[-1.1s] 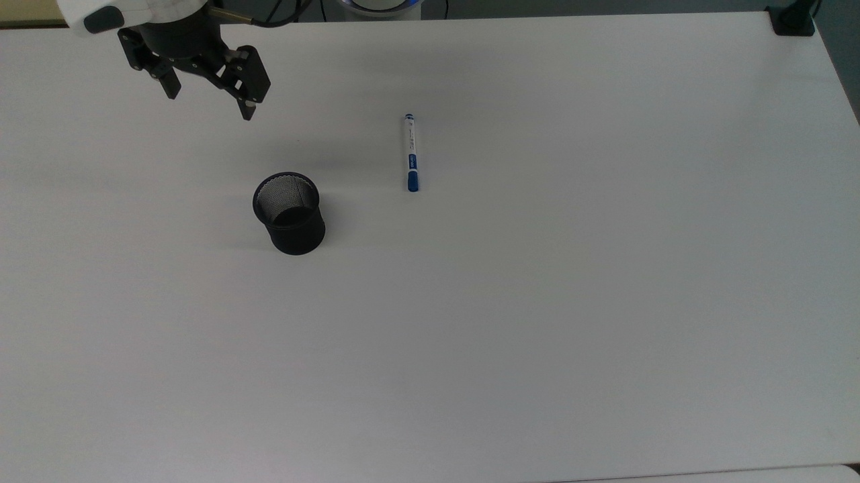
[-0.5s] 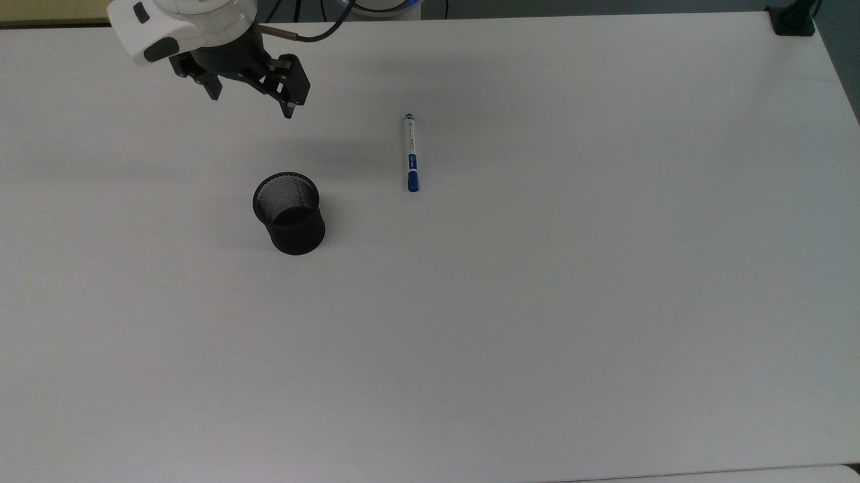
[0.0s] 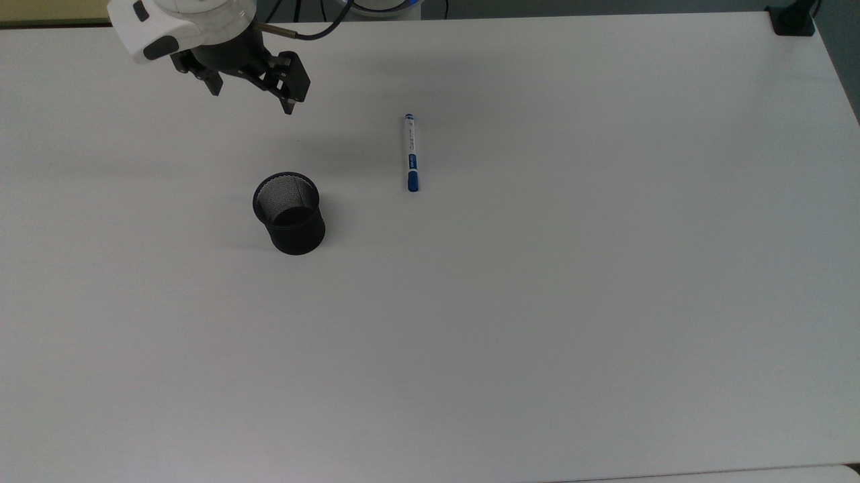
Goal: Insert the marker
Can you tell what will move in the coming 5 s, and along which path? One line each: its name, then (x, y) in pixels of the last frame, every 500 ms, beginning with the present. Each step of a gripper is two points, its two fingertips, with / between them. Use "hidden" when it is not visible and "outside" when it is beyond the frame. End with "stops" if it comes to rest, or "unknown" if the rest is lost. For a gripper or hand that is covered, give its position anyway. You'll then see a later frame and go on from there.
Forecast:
blue and white marker: (411, 153) (411, 153) (411, 153) (411, 153) (411, 153) (411, 153) hidden hidden hidden (239, 149) (237, 197)
gripper: (223, 91)/(288, 107) (230, 100)/(295, 116) (243, 128)/(306, 143) (298, 155)/(360, 163) (369, 160)/(424, 161) (389, 168)/(431, 167) (407, 172)/(425, 170) (410, 172)/(420, 171) (351, 157)/(363, 157) (209, 157)/(222, 159) (219, 207)/(231, 210)

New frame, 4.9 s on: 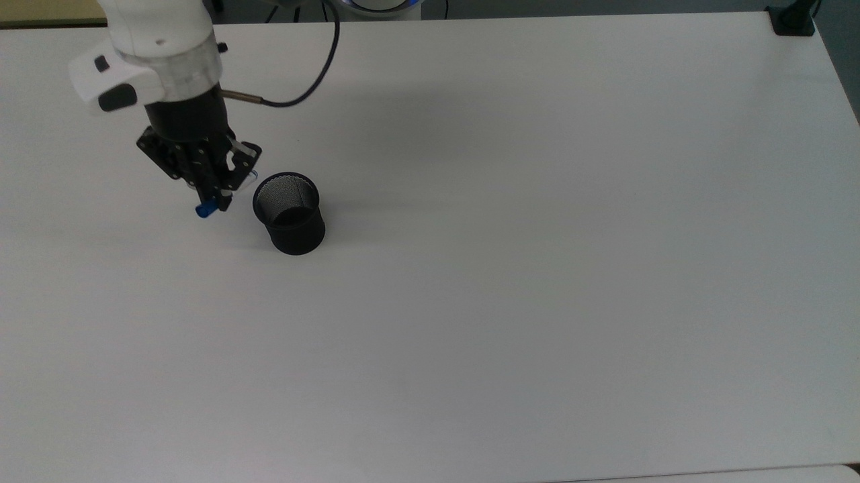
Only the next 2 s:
blue and white marker: (227, 193) (280, 210) (300, 206) stops
gripper: (212, 201)/(224, 203) (266, 220)/(278, 221) (273, 218)/(296, 221) (251, 138)/(317, 146) (244, 64)/(314, 71)

